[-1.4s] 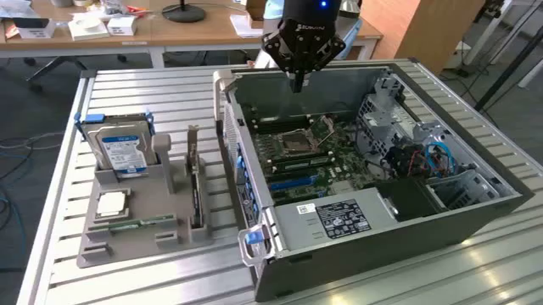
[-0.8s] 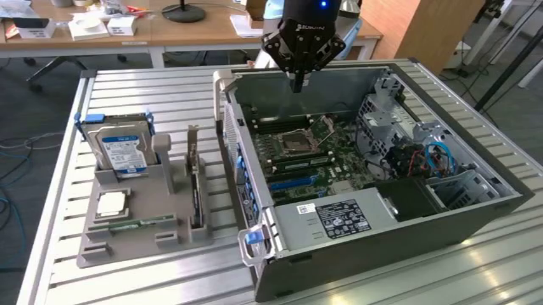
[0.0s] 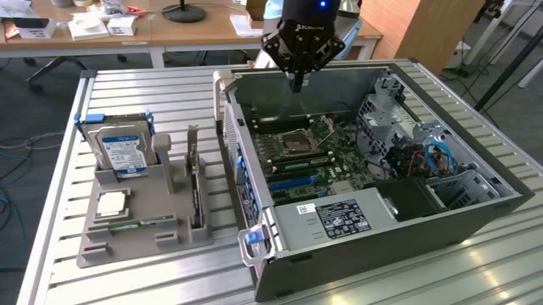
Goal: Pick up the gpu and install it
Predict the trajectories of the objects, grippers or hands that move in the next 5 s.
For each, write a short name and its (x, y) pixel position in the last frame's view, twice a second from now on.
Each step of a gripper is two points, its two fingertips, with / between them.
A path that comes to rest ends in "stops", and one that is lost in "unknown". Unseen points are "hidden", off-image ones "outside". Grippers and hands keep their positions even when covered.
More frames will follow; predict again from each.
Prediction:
gripper: (292, 89)/(292, 89) (287, 90)/(287, 90) (282, 90)/(282, 90) (276, 90)/(276, 90) (270, 91)/(270, 91) (263, 91)/(263, 91) (257, 92)/(257, 92) (252, 92)/(251, 92) (246, 92)/(246, 92) (240, 93)/(240, 93) (234, 93)/(234, 93)

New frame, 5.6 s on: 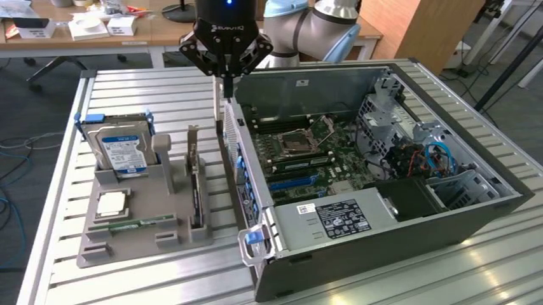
gripper: (226, 94)/(226, 94) (219, 94)/(219, 94) (212, 95)/(212, 95) (205, 95)/(205, 95) (199, 96)/(199, 96) (195, 96)/(195, 96) stops

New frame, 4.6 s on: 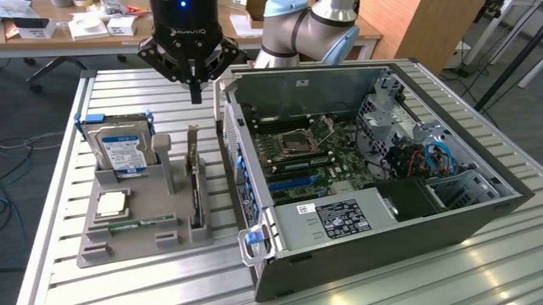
gripper: (195, 100)/(195, 100) (194, 100)/(194, 100) (194, 101)/(194, 101) (193, 103)/(193, 103) (192, 104)/(192, 104) (192, 105)/(192, 105) (191, 106)/(191, 106) (191, 108)/(191, 108) (191, 110)/(191, 110) stops

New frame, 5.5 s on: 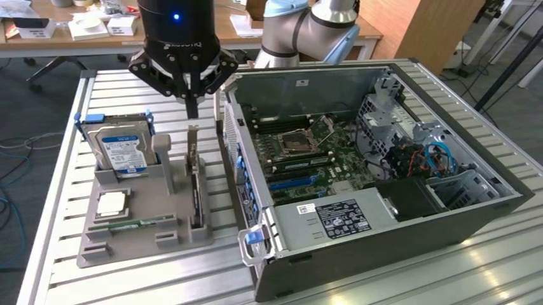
gripper: (191, 114)/(191, 114) (191, 116)/(191, 116) (191, 118)/(191, 118) (191, 118)/(190, 118) (191, 118)/(190, 118) (191, 118)/(190, 118) (197, 118)/(184, 118) (200, 117)/(181, 119) (200, 121)/(181, 122) (201, 126)/(182, 127) (201, 130)/(182, 131)

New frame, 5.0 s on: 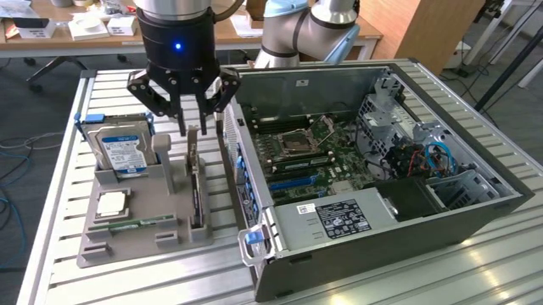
gripper: (201, 130)/(182, 131) (200, 135)/(182, 136) (200, 139)/(182, 140) (200, 143)/(182, 144) (200, 147)/(183, 148) (200, 150)/(183, 152) (200, 152)/(183, 153) (200, 154)/(184, 156) (200, 157)/(184, 159) (200, 160)/(184, 162) (200, 163)/(184, 165)

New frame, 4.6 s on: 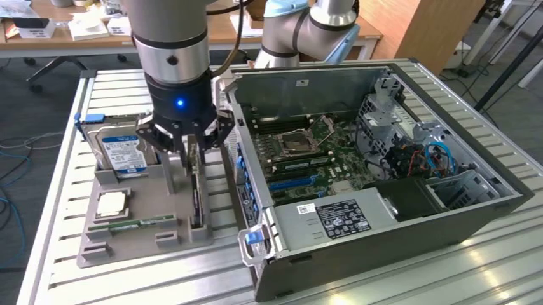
gripper: (200, 161)/(184, 162) (200, 164)/(184, 166) (200, 165)/(184, 166) (200, 165)/(184, 166) (202, 165)/(182, 167) (203, 167)/(182, 169) (203, 170)/(183, 172) (203, 172)/(183, 174) (203, 175)/(184, 177) (204, 177)/(184, 179) (204, 179)/(185, 181)

